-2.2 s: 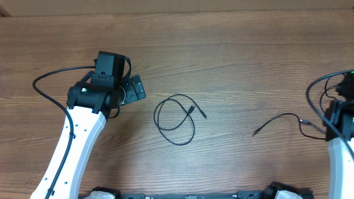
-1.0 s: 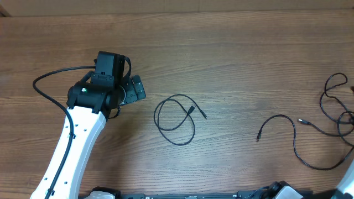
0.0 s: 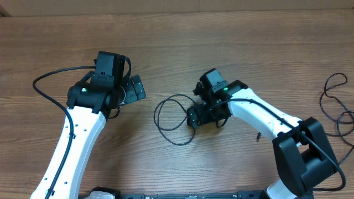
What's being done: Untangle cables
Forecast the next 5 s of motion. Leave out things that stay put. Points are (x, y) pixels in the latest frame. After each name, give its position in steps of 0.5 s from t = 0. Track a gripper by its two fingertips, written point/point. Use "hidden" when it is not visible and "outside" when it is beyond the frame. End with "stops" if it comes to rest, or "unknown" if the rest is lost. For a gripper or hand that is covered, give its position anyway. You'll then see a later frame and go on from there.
short coiled black cable: (177, 118) (177, 118) (177, 118) (177, 120) (195, 108) (265, 99) (316, 92) stops
robot's left gripper: (110, 98)/(138, 88) (110, 98)/(138, 88) (110, 98)/(138, 88) (110, 98)/(138, 88) (110, 98)/(138, 88) (110, 98)/(138, 88) (110, 98)/(138, 88) (110, 98)/(138, 88) (110, 98)/(138, 88) (111, 97)/(139, 87) (140, 64)/(169, 75)
robot's right gripper: (190, 122)/(212, 115) (173, 132)/(191, 115) (162, 139)/(173, 116) (157, 139)/(161, 129) (166, 121)/(166, 121) (278, 80)/(291, 82) (308, 49)/(338, 57) (249, 68)/(279, 69) stops

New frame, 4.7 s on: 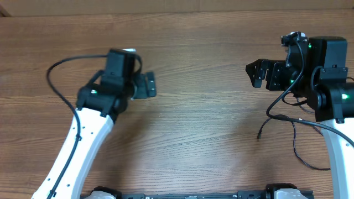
robot's left gripper: (122, 83)/(151, 81) (141, 70)/(169, 84) (129, 99)/(158, 118) (132, 110)/(157, 128) (111, 114)/(140, 122) (108, 114)/(137, 121) (105, 110)/(135, 117) (105, 114)/(135, 119) stops
robot's right gripper: (248, 69)/(277, 69) (248, 69)/(277, 69) (248, 69)/(277, 69) (248, 69)/(277, 69) (248, 69)/(277, 69) (248, 69)/(277, 69) (248, 69)/(277, 69) (248, 69)/(277, 69) (248, 69)/(277, 69) (256, 66)/(288, 64) (247, 96)/(277, 89)

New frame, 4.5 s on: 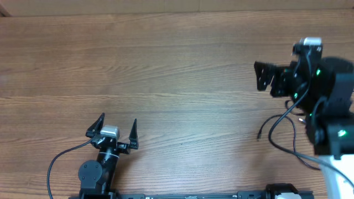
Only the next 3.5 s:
robot's right gripper: (256, 66)/(288, 64) (247, 96)/(277, 89) (244, 108)/(271, 102) (245, 115)/(273, 108) stops

